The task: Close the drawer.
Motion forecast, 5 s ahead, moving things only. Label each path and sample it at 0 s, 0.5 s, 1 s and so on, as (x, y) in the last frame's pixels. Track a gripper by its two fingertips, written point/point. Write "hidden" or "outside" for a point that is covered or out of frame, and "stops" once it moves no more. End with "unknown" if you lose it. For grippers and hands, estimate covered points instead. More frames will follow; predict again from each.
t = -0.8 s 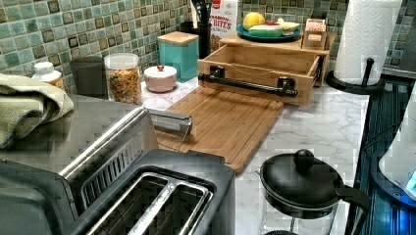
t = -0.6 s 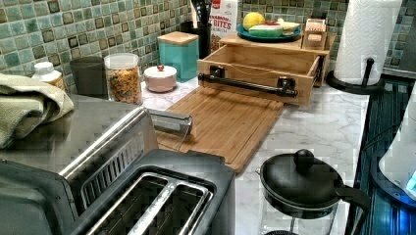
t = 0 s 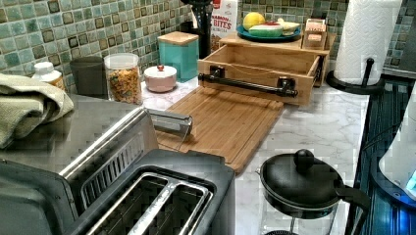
wooden drawer with black handle: (259, 72) (259, 72) (259, 72) (259, 72) (259, 72) (259, 72) (260, 71) (263, 68) (269, 62) (272, 60) (272, 60)
black robot gripper: (203, 33)/(205, 31) (214, 49)/(216, 47) (214, 60)/(216, 57) (219, 82)/(221, 80) (229, 96)/(231, 93) (236, 102)/(238, 99) (243, 102)/(245, 100) (250, 96)/(252, 93) (258, 83)/(260, 81) (261, 77)/(263, 74) (261, 75)/(263, 73)

